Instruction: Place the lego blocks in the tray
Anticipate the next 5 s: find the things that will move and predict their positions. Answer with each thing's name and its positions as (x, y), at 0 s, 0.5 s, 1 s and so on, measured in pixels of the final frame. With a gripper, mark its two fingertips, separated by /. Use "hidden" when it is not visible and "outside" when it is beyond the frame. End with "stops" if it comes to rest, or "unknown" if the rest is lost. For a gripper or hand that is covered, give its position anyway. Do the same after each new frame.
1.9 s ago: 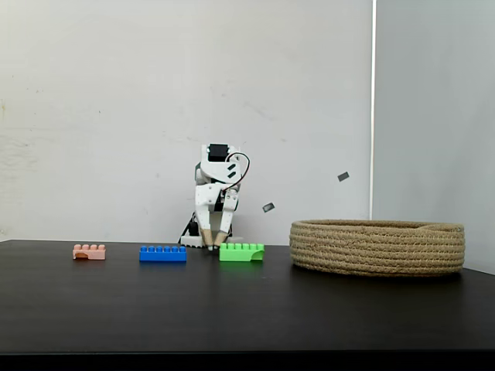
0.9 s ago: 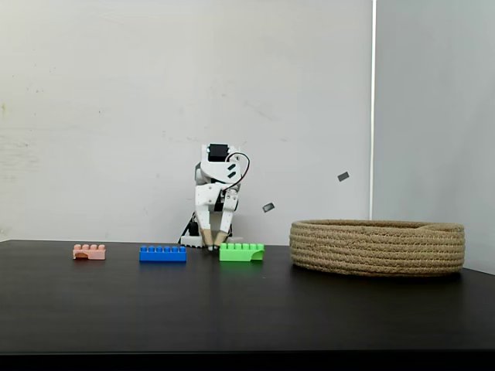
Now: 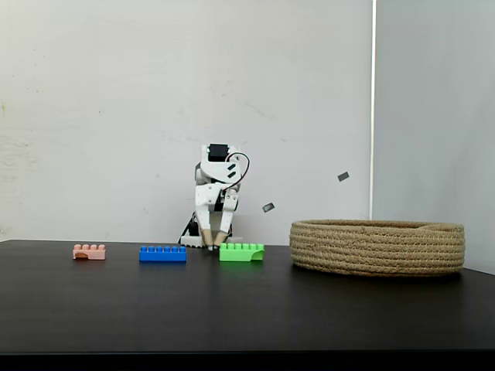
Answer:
green lego block: (241, 252) (241, 252) (241, 252) (241, 252) (241, 252) (241, 252) (247, 232) (261, 180) (335, 170) hidden hidden
gripper: (218, 246)/(218, 246) (223, 243)/(223, 243) (242, 203)/(219, 196) (222, 231)/(193, 229) (222, 239)/(193, 239) (232, 249)/(207, 250) (236, 254)/(230, 254) (252, 197)/(246, 196) (328, 178)/(327, 175) (345, 194)/(344, 179) (219, 192)/(187, 185)

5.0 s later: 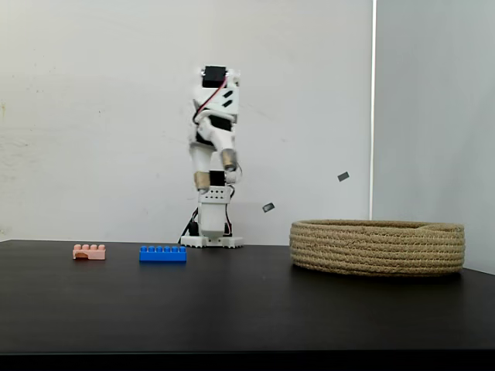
blue lego block: (162, 254) (162, 254) (163, 251) (163, 249) (207, 222) (294, 169) hidden hidden hidden hidden hidden
gripper: (219, 192)/(187, 185) (160, 228)/(135, 227) (163, 247)/(143, 246) (167, 256)/(158, 256) (181, 221)/(174, 220) (315, 179)/(312, 175) (335, 187)/(330, 174) (170, 201)/(143, 194) (119, 235)/(92, 233) (96, 237)/(66, 233) (95, 249)/(71, 246)

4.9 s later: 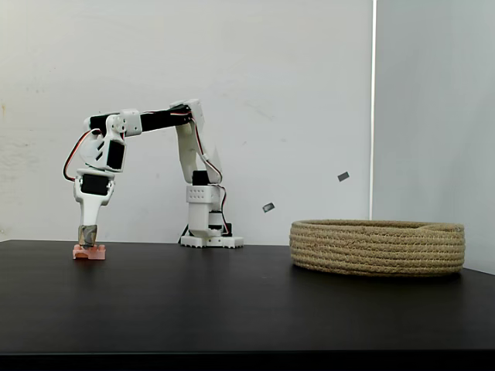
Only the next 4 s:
pink lego block: (89, 252) (94, 243) (99, 233) hidden hidden hidden hidden hidden hidden
gripper: (93, 248)/(68, 245) (104, 257)/(92, 256) (112, 238)/(104, 237) (250, 187)/(246, 184) (336, 200)/(337, 197) (298, 198)/(296, 193) (206, 232)/(206, 232) (214, 246)/(214, 246) (217, 246)/(217, 246)

